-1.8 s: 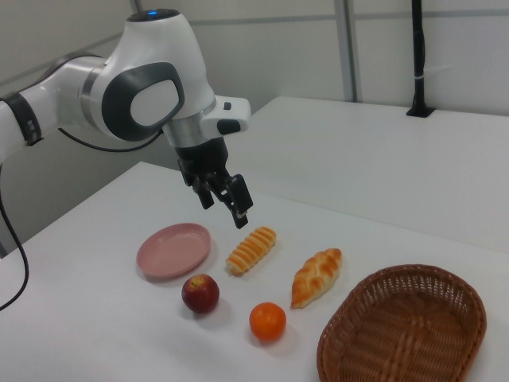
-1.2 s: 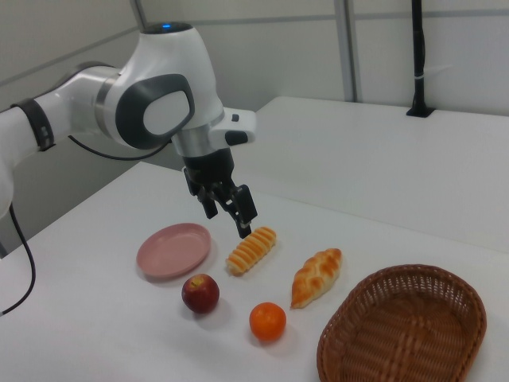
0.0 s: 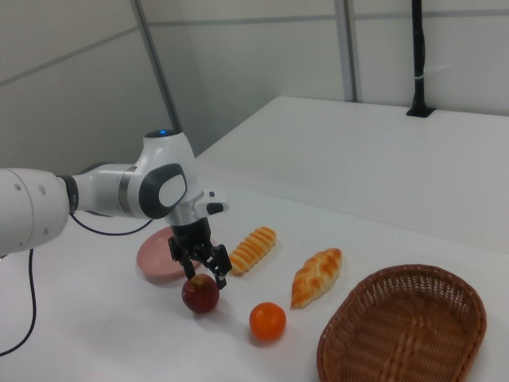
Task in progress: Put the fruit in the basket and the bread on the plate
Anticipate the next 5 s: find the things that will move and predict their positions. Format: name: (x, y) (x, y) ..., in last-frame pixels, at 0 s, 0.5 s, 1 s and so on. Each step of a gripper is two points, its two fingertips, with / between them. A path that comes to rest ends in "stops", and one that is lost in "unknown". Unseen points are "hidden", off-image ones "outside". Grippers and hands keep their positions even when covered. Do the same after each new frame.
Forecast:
red apple: (200, 294) (204, 290) (208, 286) (209, 285) (210, 283) (257, 242) (300, 260) (341, 320) (381, 380) stops
gripper: (222, 287)/(194, 278) (221, 291)/(193, 282) (214, 290)/(186, 282) (219, 293)/(192, 284) (218, 295)/(194, 287) (247, 262)/(223, 252) (354, 282)/(325, 263) (407, 375)/(369, 351) outside/(366, 367) (360, 311)/(324, 293) (326, 280)/(296, 266)

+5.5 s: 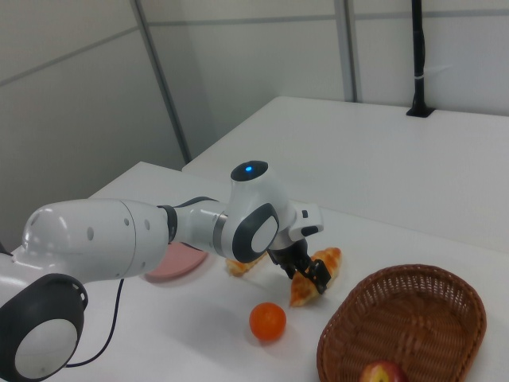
pointed braided bread: (315, 276) (268, 253) (221, 230) (192, 227) (176, 241) (166, 249) stops
orange: (268, 322) (268, 322) (268, 322) (268, 322) (268, 322) (268, 322) (268, 322) (268, 322) (268, 322) (269, 323) (279, 314)
gripper: (323, 290)/(295, 277) (318, 272)/(305, 265) (238, 227)/(232, 224) (178, 228)/(172, 226) (160, 244)/(151, 241) (166, 242)/(145, 236) (166, 242)/(146, 237) (254, 273)/(223, 261) (266, 302)/(234, 288) (291, 322)/(259, 306) (288, 329)/(256, 314)

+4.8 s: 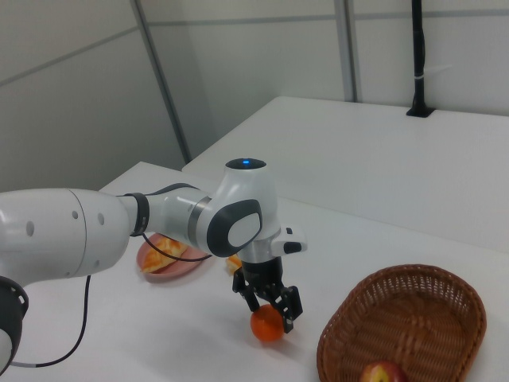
orange: (269, 323) (290, 305) (311, 286) (334, 276) (366, 300) (398, 323) (402, 333) (399, 337) stops
gripper: (289, 330)/(257, 315) (289, 332)/(256, 317) (293, 334)/(266, 321) (354, 285)/(326, 263) (413, 333)/(383, 308) (412, 343)/(378, 317) (342, 275)/(311, 256) (253, 247)/(226, 235) (243, 257)/(218, 245) (256, 242)/(231, 229) (261, 253)/(237, 240)

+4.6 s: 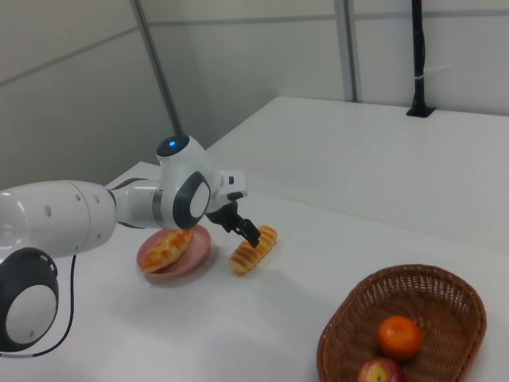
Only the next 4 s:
striped bread roll: (254, 250) (254, 251) (254, 251) (280, 236) (256, 236) (217, 240) (177, 244) stops
gripper: (256, 244)/(231, 230) (264, 254)/(241, 241) (261, 262)/(247, 255) (282, 247)/(278, 245) (240, 244)/(237, 242) (207, 248)/(204, 247) (183, 251)/(177, 249) (191, 242)/(172, 236) (185, 214)/(160, 203)

